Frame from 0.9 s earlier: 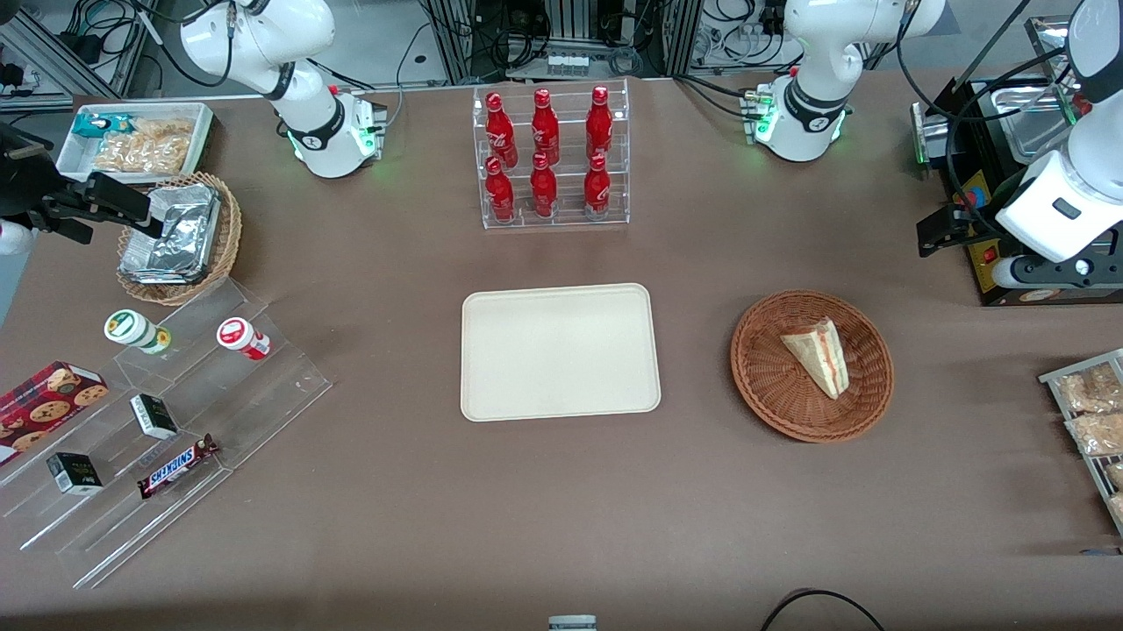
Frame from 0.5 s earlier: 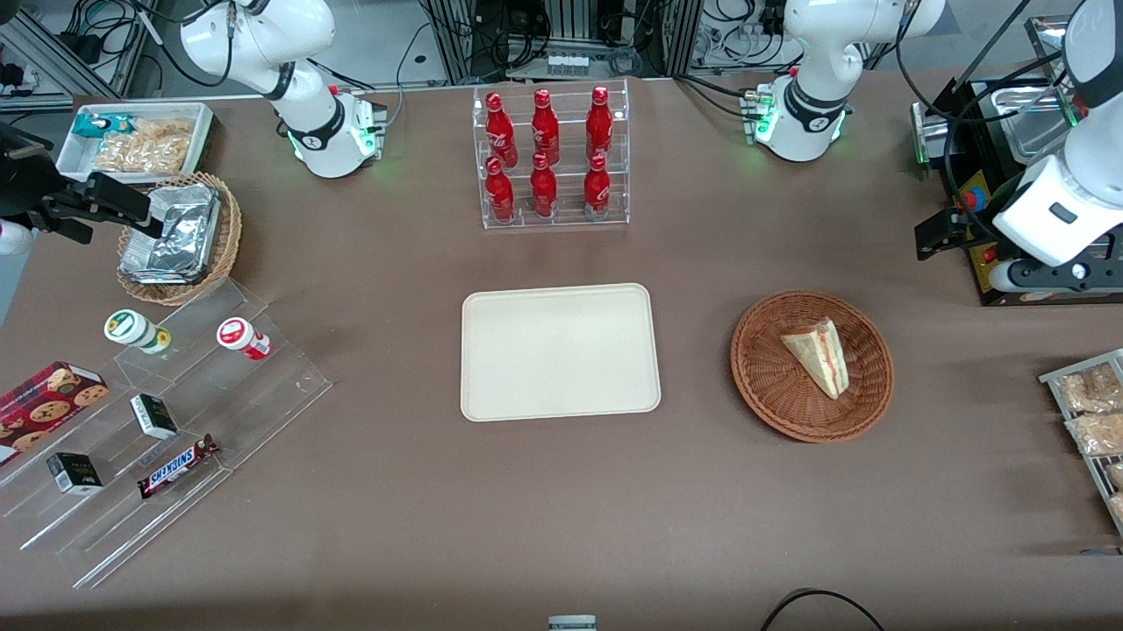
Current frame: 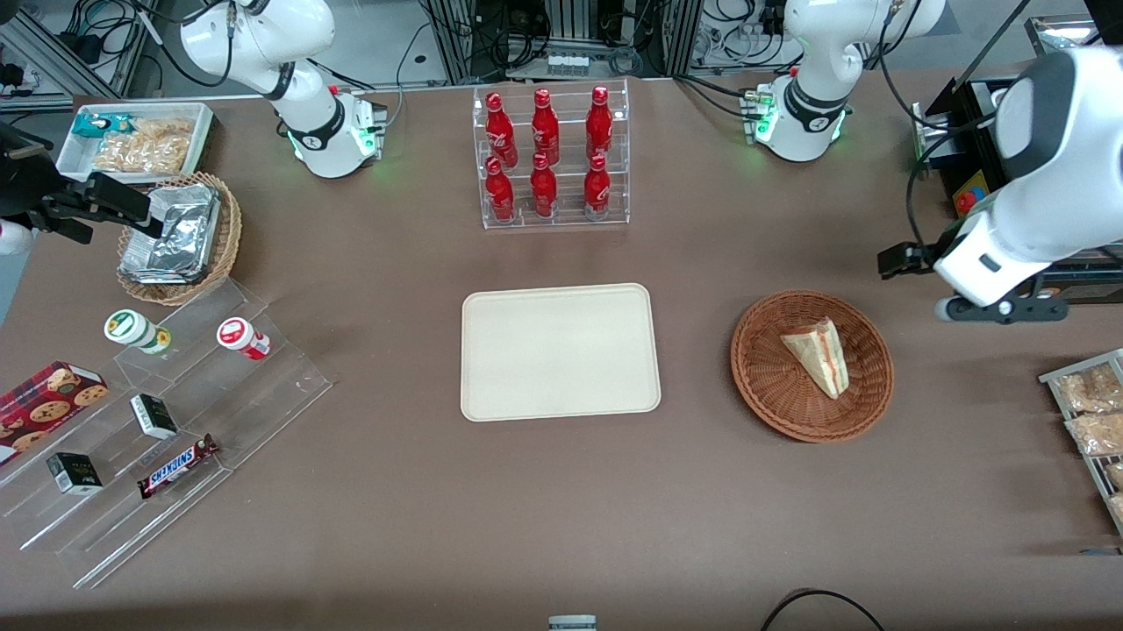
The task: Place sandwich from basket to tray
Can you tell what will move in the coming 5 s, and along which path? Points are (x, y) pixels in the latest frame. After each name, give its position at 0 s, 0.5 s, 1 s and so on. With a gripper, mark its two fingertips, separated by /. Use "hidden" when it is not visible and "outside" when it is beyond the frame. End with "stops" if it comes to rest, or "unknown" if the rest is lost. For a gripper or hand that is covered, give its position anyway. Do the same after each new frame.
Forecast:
wrapped triangular sandwich: (819, 356) (819, 356) (819, 356) (819, 356) (819, 356) (824, 356) (783, 356) (688, 358) (614, 358) (569, 356) (563, 356)
gripper: (885, 275)/(950, 274) (840, 314)/(894, 309) (822, 328)/(868, 309) (810, 349)/(844, 319) (798, 352)/(830, 324) (812, 339)/(826, 331) (789, 335)/(796, 331) (687, 331)/(695, 329) (610, 331)/(618, 330) (564, 332)/(572, 331) (553, 334)/(574, 331)

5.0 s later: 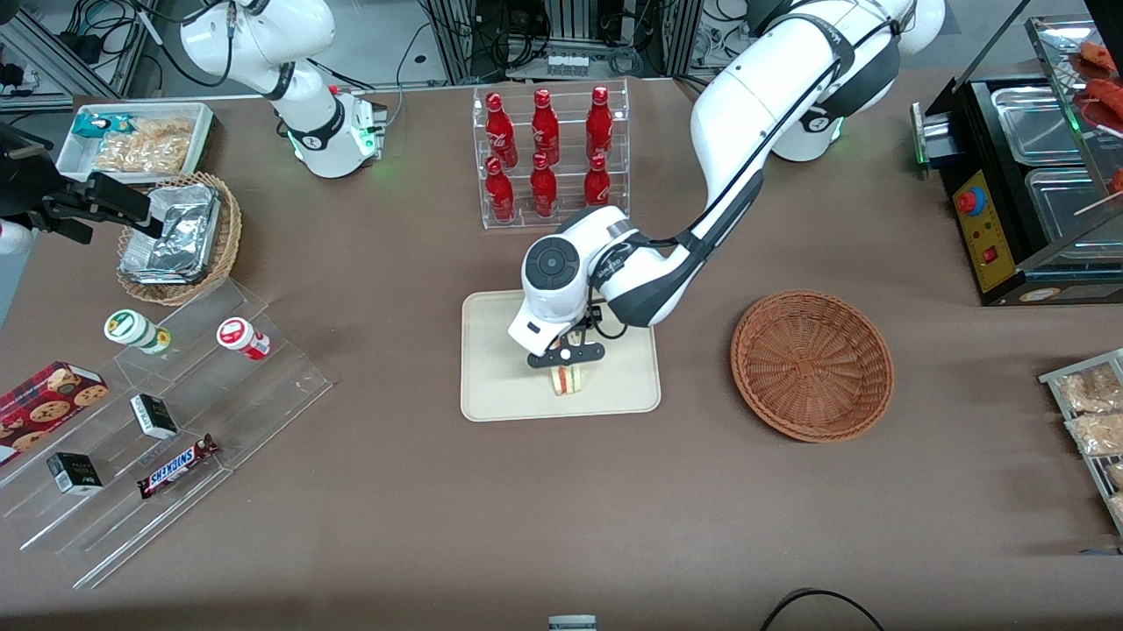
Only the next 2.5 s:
gripper: (552, 334)/(575, 331) (540, 337)/(589, 329) (604, 333)/(657, 317) (717, 328)/(774, 311) (800, 291)/(863, 280) (876, 244)/(943, 238)

